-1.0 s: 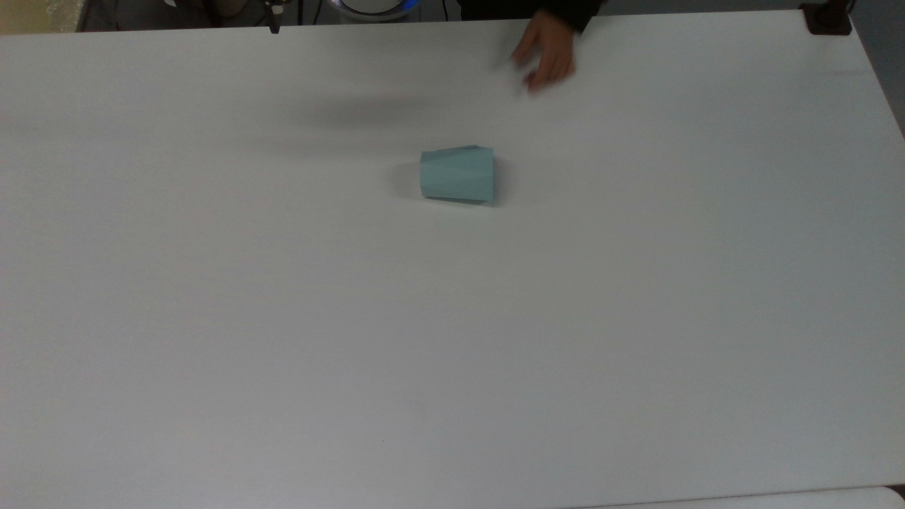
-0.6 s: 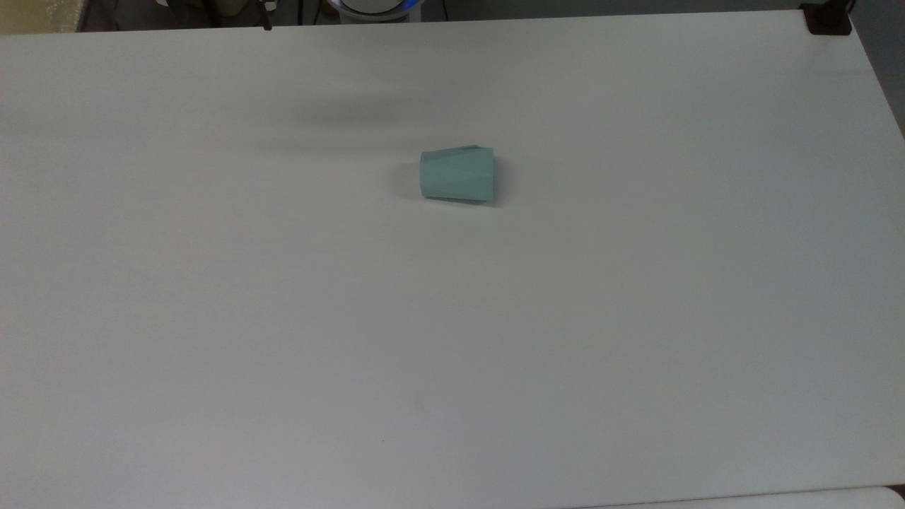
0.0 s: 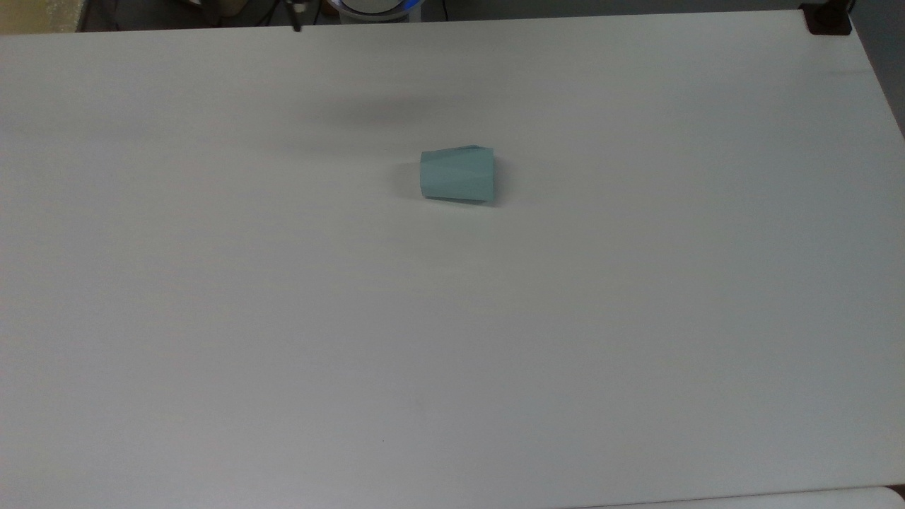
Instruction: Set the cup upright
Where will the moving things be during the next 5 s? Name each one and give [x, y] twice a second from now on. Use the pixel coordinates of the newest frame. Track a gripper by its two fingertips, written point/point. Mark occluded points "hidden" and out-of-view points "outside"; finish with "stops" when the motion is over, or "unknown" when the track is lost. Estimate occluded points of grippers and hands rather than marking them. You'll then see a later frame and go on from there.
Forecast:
black two-finger gripper: [212, 23]/[297, 30] [362, 53]/[446, 73] [456, 96]/[526, 125] [484, 135]/[540, 163] [471, 151]/[517, 180] [457, 158]/[498, 188] [450, 160]/[487, 186] [448, 164]/[478, 182] [462, 161]/[470, 168] stops

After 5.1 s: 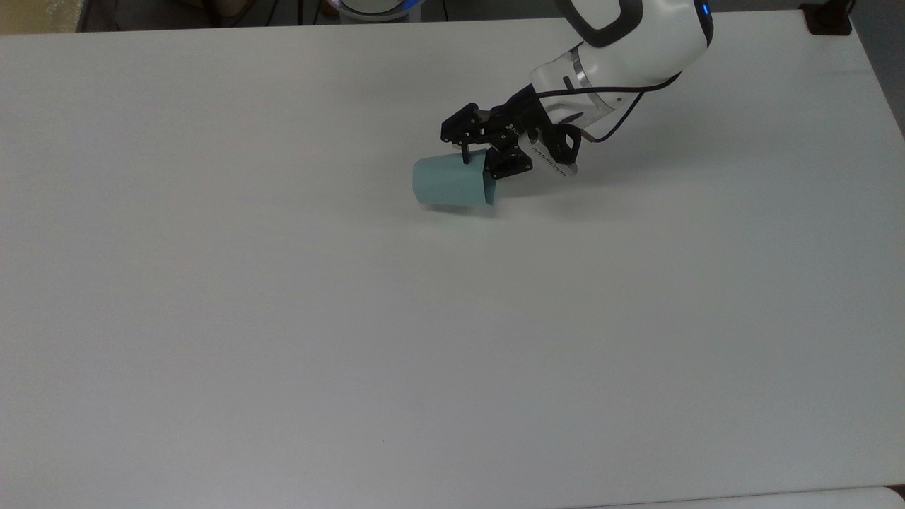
teal hexagonal cup: [455, 180] [462, 176] [472, 170] [473, 195] [466, 213] [456, 222] [447, 219] stops
black two-finger gripper: [467, 163]/[472, 168] [467, 159]/[472, 163] [465, 153]/[474, 157] [457, 179]/[466, 183] [441, 200]/[451, 202] [423, 215]/[438, 217] [400, 213]/[435, 219] [379, 200]/[439, 214] [358, 179]/[428, 193] [295, 122]/[374, 134] [235, 73]/[320, 81]

